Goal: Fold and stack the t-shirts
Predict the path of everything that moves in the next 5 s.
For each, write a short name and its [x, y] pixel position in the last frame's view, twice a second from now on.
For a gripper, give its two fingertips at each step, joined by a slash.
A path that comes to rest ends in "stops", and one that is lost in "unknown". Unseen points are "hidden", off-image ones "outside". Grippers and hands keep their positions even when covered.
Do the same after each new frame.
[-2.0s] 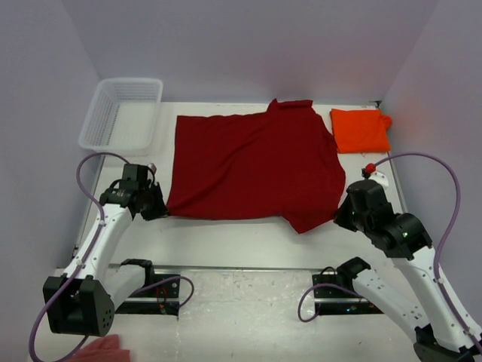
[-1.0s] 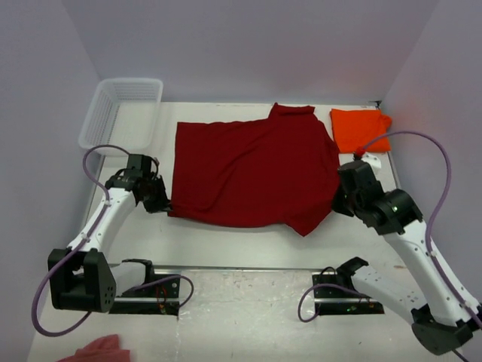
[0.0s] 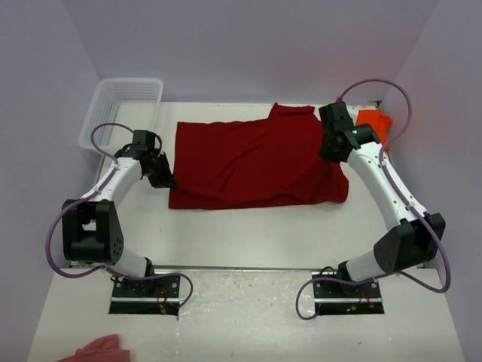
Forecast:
robot's left gripper: [175, 185]/[175, 185] [175, 179]/[175, 179] [176, 174]/[176, 174] [177, 173]/[178, 172] [160, 142]/[176, 135] [184, 167]/[184, 167] [184, 161]/[184, 161] [185, 161]/[185, 161] [186, 163]/[186, 163] [187, 163]/[187, 163] [187, 167]/[187, 167]
robot's right gripper: [330, 158]/[330, 158] [325, 145]/[325, 145] [325, 143]/[325, 143] [320, 137]/[320, 137] [299, 119]/[322, 124] [299, 166]/[311, 169] [293, 171]/[303, 173] [294, 166]/[300, 167] [294, 168]/[300, 170] [296, 165]/[296, 165] [277, 121]/[287, 123]

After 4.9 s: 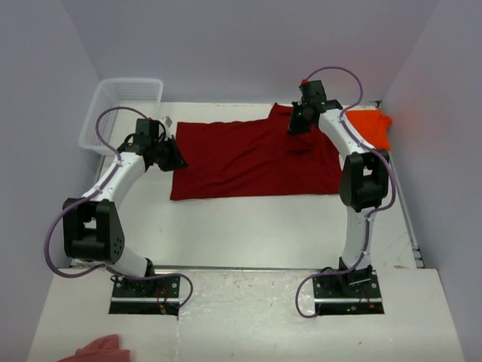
robot's left gripper: [187, 165]/[187, 165] [185, 168]/[186, 167] [179, 169]/[184, 167] [173, 169]/[181, 167] [177, 170]/[177, 170] [174, 168]/[174, 168] [168, 162]/[180, 158] [173, 169]/[183, 166] [181, 172]/[181, 172] [179, 167]/[179, 167] [179, 160]/[179, 160]
robot's right gripper: [288, 132]/[288, 132] [275, 146]/[295, 149] [299, 150]/[300, 150] [297, 159]/[301, 159] [297, 161]/[301, 161] stops

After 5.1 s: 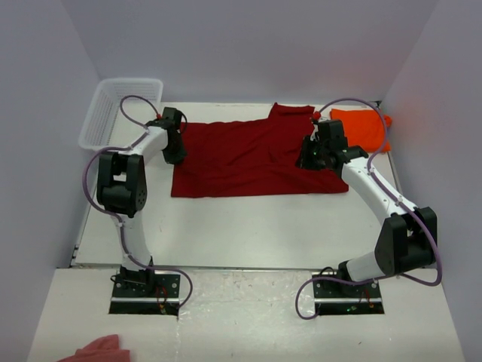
dark red t-shirt: [260, 155] [260, 155] [260, 155] [260, 155] [259, 155] [256, 157] [241, 166] [230, 174] [223, 180] [221, 185] [219, 194]
robot's left gripper: [179, 164]/[179, 164] [171, 155]/[186, 152] [213, 172]/[213, 172] [203, 177]/[203, 177] [201, 179]/[201, 179] [198, 182]/[198, 182] [178, 195]/[178, 195] [167, 203]/[167, 203] [157, 208]/[157, 208] [154, 210]/[154, 210] [151, 220]/[151, 220]
robot's right gripper: [297, 164]/[300, 164] [311, 169]/[313, 169] [315, 178]/[315, 178] [309, 180]/[309, 180] [307, 182]/[307, 182] [301, 188]/[301, 188] [293, 197]/[293, 197] [285, 183]/[285, 183] [279, 194]/[279, 194] [275, 208]/[275, 208] [276, 219]/[276, 219]

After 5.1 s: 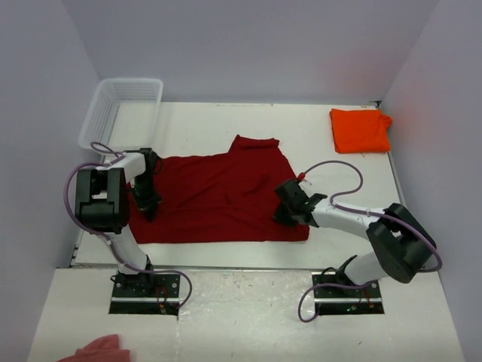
dark red t-shirt: [219, 195] [215, 215] [218, 219] [218, 219] [218, 219] [218, 219] [218, 218] [222, 213] [226, 208] [230, 202] [230, 202]
robot's left gripper: [150, 222]/[150, 222] [146, 245]/[146, 245] [159, 216]/[159, 216] [166, 176]/[166, 176] [175, 166]/[175, 166] [176, 165]/[176, 165] [176, 166]/[176, 166] [172, 166]/[179, 164] [154, 161]/[163, 158] [158, 161]/[163, 160] [170, 167]/[170, 167]
robot's right gripper: [276, 220]/[276, 220] [271, 243]/[271, 243] [278, 239]/[278, 239] [285, 165]/[308, 171] [282, 161]/[293, 164] [279, 165]/[287, 168] [282, 164]/[283, 164] [286, 160]/[286, 160] [293, 128]/[293, 128] [294, 139]/[294, 139] [294, 143]/[294, 143]

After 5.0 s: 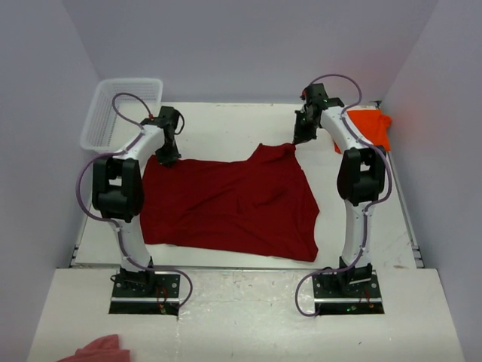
dark red t-shirt: [230, 202] [232, 202] [245, 198] [246, 198] [246, 198] [246, 198] [246, 198] [246, 198] [246, 198] [246, 194] [247, 189]
robot's left gripper: [170, 167]/[170, 167] [176, 174]/[176, 174] [178, 139]/[186, 137] [174, 139]/[185, 138] [171, 145]/[183, 144] [178, 146]/[182, 146] [178, 146]/[183, 146] [182, 147]/[184, 146] [183, 145]/[183, 145] [179, 155]/[179, 155] [172, 144]/[172, 144]
robot's right gripper: [294, 143]/[294, 143] [303, 138]/[303, 138] [323, 131]/[323, 131] [324, 132]/[324, 132] [322, 135]/[322, 135] [321, 137]/[321, 137] [321, 136]/[321, 136] [322, 133]/[322, 133] [320, 132]/[320, 132] [316, 110]/[316, 110] [315, 108]/[315, 108]

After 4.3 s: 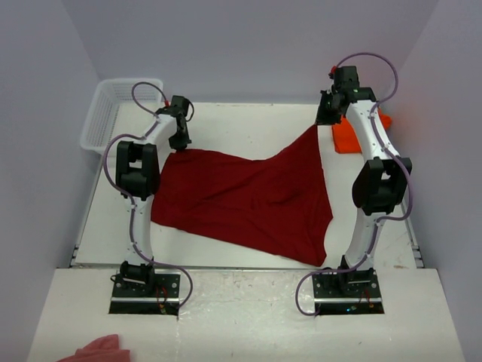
dark red t-shirt: [246, 197] [246, 192] [247, 186] [248, 183] [247, 185] [246, 189] [246, 196] stops
robot's left gripper: [182, 151]/[182, 151] [174, 150]/[174, 150] [172, 146]/[172, 146] [170, 139]/[170, 139] [169, 139]/[169, 139] [166, 151]/[166, 151] [164, 162]/[164, 162] [162, 173]/[162, 173] [162, 179]/[162, 179] [163, 187]/[163, 187] [155, 186]/[168, 183]
robot's right gripper: [317, 123]/[317, 123] [317, 108]/[317, 108] [314, 112]/[314, 112] [318, 117]/[318, 117] [321, 127]/[321, 127] [318, 147]/[318, 147] [324, 166]/[324, 166] [327, 175]/[327, 175] [326, 184]/[326, 184] [323, 197]/[323, 197] [314, 196]/[330, 201]

